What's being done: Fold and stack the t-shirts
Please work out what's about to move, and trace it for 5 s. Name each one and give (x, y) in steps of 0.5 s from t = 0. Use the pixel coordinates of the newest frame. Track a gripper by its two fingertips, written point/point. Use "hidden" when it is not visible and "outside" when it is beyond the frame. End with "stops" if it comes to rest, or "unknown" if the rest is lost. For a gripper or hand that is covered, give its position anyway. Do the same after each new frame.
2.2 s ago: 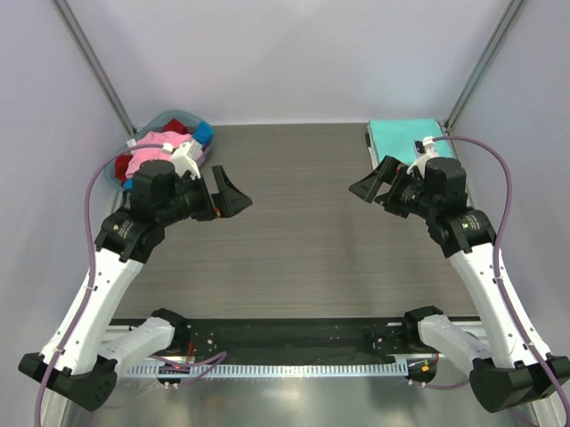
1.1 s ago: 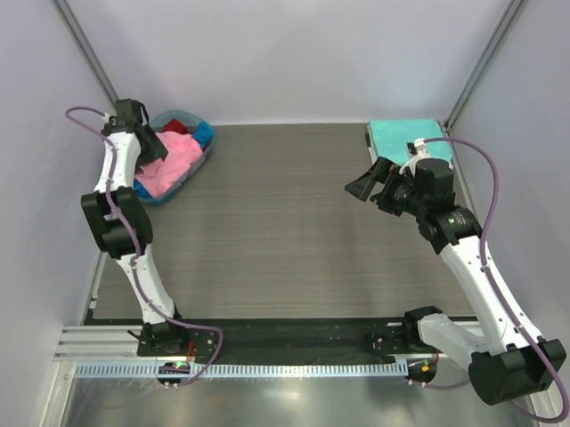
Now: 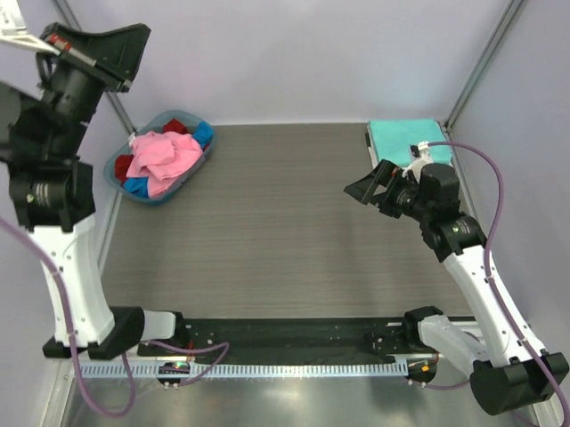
pink t-shirt: (166, 159) (166, 159) (166, 159) (172, 163) (208, 188) (243, 214) (275, 237) (274, 234) (270, 228) (270, 219) (281, 215)
robot's left gripper: (148, 23)/(148, 23) (172, 150)/(189, 140) (152, 172)/(170, 161) (158, 160)/(158, 160) (153, 77)/(153, 77) (243, 202)/(247, 199) (234, 242)/(246, 235) (248, 246)/(261, 239) (260, 244)/(260, 244) (257, 166)/(257, 166) (242, 247)/(246, 246)
robot's right gripper: (347, 188)/(369, 197) (350, 196)/(372, 205) (347, 196)/(370, 206) (346, 194)/(369, 204) (347, 193)/(370, 203) (354, 203)/(377, 213) (329, 225)/(348, 231) (313, 194)/(329, 198) (306, 188)/(316, 191) (325, 150)/(325, 150) (372, 206)/(372, 206)

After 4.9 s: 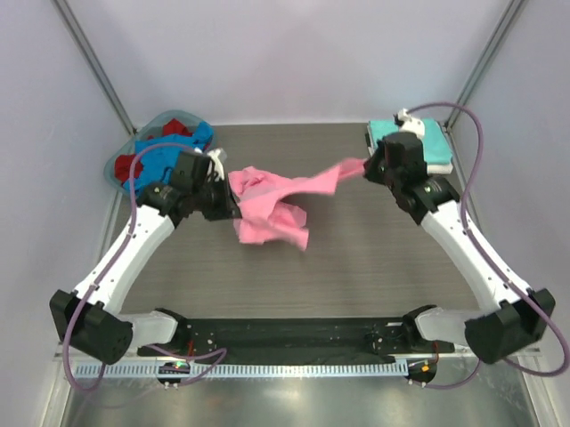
pink t-shirt: (277, 200) (290, 247) (291, 247) (291, 245) (288, 238) (288, 231) stops
robot's left gripper: (242, 215)/(242, 215) (239, 262)/(251, 258) (239, 251)/(249, 246) (230, 246)/(242, 241) (247, 189)/(258, 186) (254, 191)/(268, 188) (239, 252)/(251, 247) (217, 274)/(224, 264) (213, 302)/(220, 290) (217, 300)/(221, 292) (218, 284)/(218, 284)
robot's right gripper: (368, 164)/(368, 164) (380, 246)/(381, 247) (385, 249)/(385, 249) (395, 245)/(395, 245) (382, 250)/(393, 258) (372, 250)/(383, 262) (365, 251)/(373, 264) (366, 252)/(373, 266) (367, 250)/(375, 264) (368, 250)/(375, 265) (366, 255)/(374, 270)

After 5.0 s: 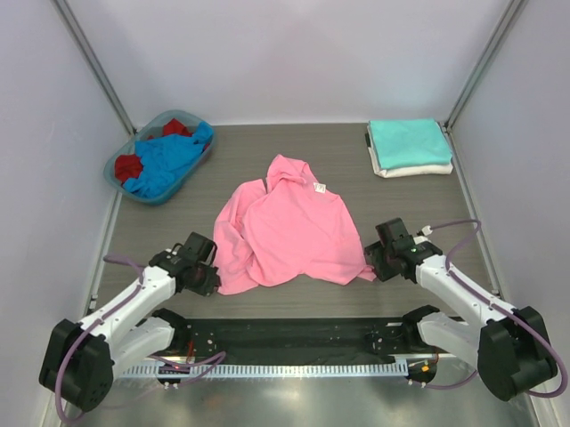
pink t-shirt: (288, 231) (288, 231) (289, 229) (309, 198) (358, 231) (334, 213) (345, 128) (318, 179) (297, 222) (297, 220) (297, 214)
robot's left gripper: (218, 285)/(218, 285) (215, 280)/(215, 280) (212, 252)/(212, 252) (190, 157)/(190, 157) (160, 157)/(160, 157) (202, 116)/(202, 116) (176, 95)/(176, 95) (194, 229)/(194, 229) (195, 252)/(195, 252) (190, 250)/(190, 250) (189, 241)/(189, 241)
robot's right gripper: (366, 254)/(374, 269) (367, 261)/(374, 274) (378, 257)/(378, 257) (437, 159)/(437, 159) (522, 174)/(522, 174) (411, 73)/(411, 73) (473, 60)/(473, 60) (401, 212)/(401, 212) (396, 249)/(396, 249) (384, 229)/(384, 229) (386, 211)/(386, 211)

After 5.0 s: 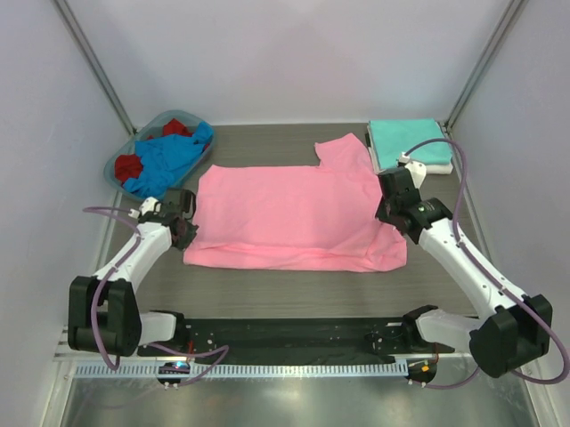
robot's left gripper: (189, 241)/(189, 241) (187, 234)/(187, 234) (187, 231)/(187, 231) (188, 227)/(188, 227) (182, 214)/(189, 203) (219, 235)/(227, 228) (219, 238)/(226, 231) (212, 250)/(220, 244) (247, 210)/(260, 203) (255, 216)/(270, 211) (247, 218)/(263, 214)
robot's right gripper: (386, 211)/(386, 211) (387, 205)/(387, 205) (388, 195)/(388, 195) (387, 192)/(387, 192) (374, 187)/(385, 187) (390, 228)/(398, 231) (391, 249)/(398, 252) (396, 254)/(403, 259) (375, 207)/(385, 212) (355, 209)/(365, 213) (355, 205)/(360, 206)

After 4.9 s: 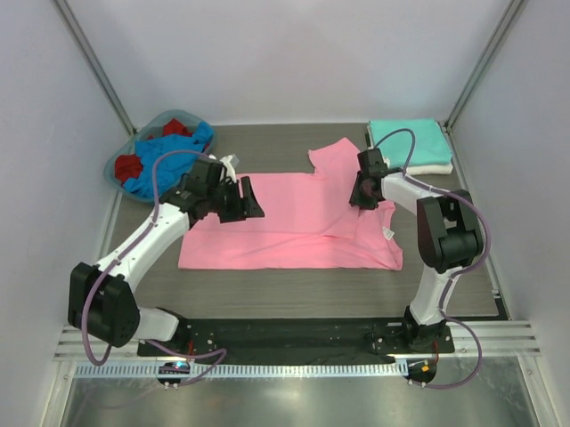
robot's left gripper: (248, 217)/(264, 214) (241, 220)/(257, 216) (240, 222)/(257, 217) (234, 226)/(252, 223) (223, 223)/(243, 221) (221, 223)/(241, 221) (219, 223)/(239, 221) (217, 222)/(239, 219) (234, 234)/(254, 228) (233, 248)/(252, 239) (228, 251)/(246, 240)
robot's right gripper: (353, 205)/(361, 207) (346, 197)/(346, 197) (340, 197)/(348, 197) (344, 211)/(353, 215) (343, 221)/(352, 227) (344, 226)/(351, 231) (344, 221)/(344, 221) (319, 200)/(326, 204) (352, 211)/(355, 213) (378, 245)/(380, 246) (388, 264)/(389, 265)

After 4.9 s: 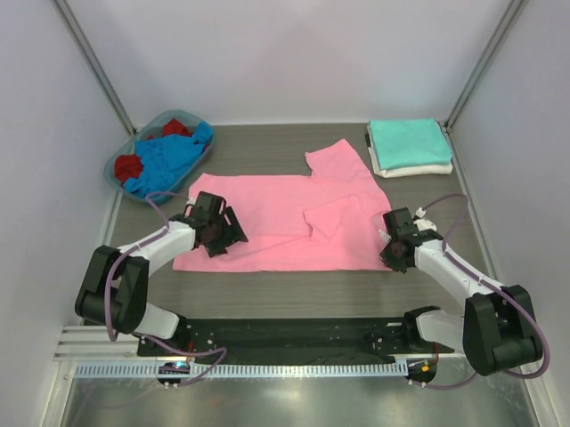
pink t-shirt: (290, 218) (289, 222) (290, 222) (296, 226) (304, 230) (311, 233) (311, 234) (309, 233) (306, 233) stops
robot's left gripper: (228, 251)/(246, 240) (225, 253)/(245, 242) (231, 232)/(251, 223) (226, 210)/(247, 202) (200, 191)/(219, 182) (208, 193)/(225, 188) (216, 189)/(219, 189) (212, 189)/(212, 189) (205, 190)/(205, 190) stops
robot's right gripper: (387, 263)/(389, 264) (391, 250)/(392, 250) (373, 240)/(373, 240) (385, 253)/(386, 254) (397, 247)/(400, 249) (377, 179)/(382, 181) (368, 163)/(375, 164) (364, 151)/(370, 151) (363, 149)/(369, 149) (362, 150)/(364, 150) (364, 148)/(364, 148)

